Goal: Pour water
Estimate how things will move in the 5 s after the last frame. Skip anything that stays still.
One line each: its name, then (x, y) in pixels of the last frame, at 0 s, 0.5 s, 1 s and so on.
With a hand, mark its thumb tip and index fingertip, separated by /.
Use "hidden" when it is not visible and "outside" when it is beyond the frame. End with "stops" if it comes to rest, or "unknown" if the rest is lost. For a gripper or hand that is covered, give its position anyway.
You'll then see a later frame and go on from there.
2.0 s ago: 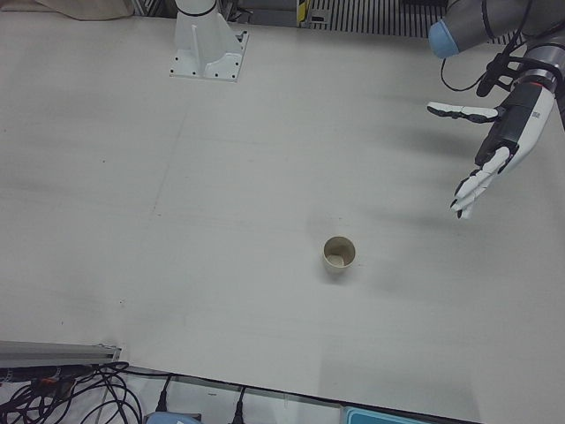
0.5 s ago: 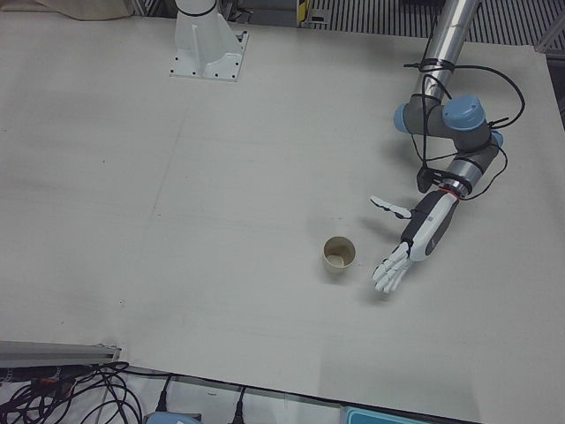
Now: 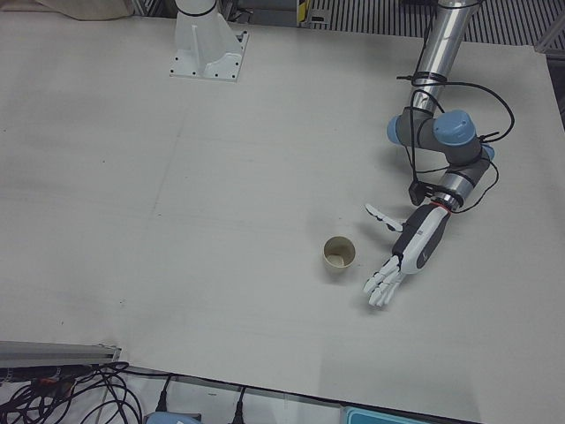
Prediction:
beige cup: (339, 254) (339, 254) (337, 254) (333, 254) (337, 250) (340, 248) (344, 247) (325, 235) (302, 222) (298, 216) (295, 212)
white five-fingered robot hand: (366, 207)/(365, 290) (359, 212)/(358, 296) (347, 215)/(344, 297) (333, 215)/(325, 294) (334, 220)/(321, 267) (337, 226)/(324, 263) (340, 231)/(327, 260) (322, 221)/(307, 248) (300, 209)/(285, 234) (296, 204)/(280, 230) (293, 200)/(277, 226)

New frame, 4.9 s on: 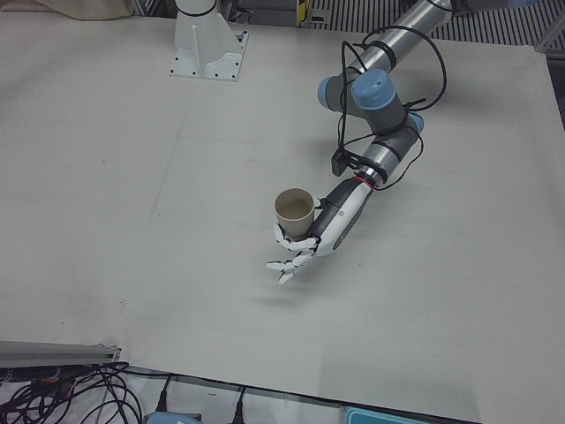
beige cup: (295, 212) (296, 212) (298, 213) (277, 209) (221, 198) (157, 182) (85, 159) (52, 147) (29, 139) (36, 144) (87, 169)
white five-fingered robot hand: (292, 200)/(276, 226) (294, 200)/(278, 226) (295, 200)/(279, 227) (275, 197)/(259, 223) (218, 186)/(204, 214) (155, 171)/(143, 197) (85, 150)/(73, 173) (52, 139)/(39, 163) (31, 131)/(15, 156) (37, 134)/(20, 161) (87, 157)/(69, 184)

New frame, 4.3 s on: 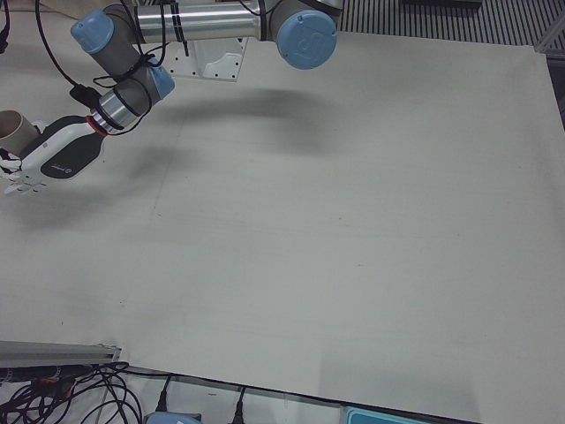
beige cup: (16, 134) (67, 159) (117, 184) (168, 209) (201, 217) (231, 223) (262, 229) (287, 235) (311, 241) (333, 251) (354, 255)
white five-fingered robot hand: (18, 125)/(0, 152) (67, 148)/(49, 175) (116, 170)/(98, 198) (165, 193)/(148, 221) (198, 201)/(181, 229) (230, 208)/(213, 235) (261, 215)/(244, 242) (285, 221)/(269, 247) (308, 227)/(293, 253) (330, 236)/(315, 263) (351, 239)/(336, 267)

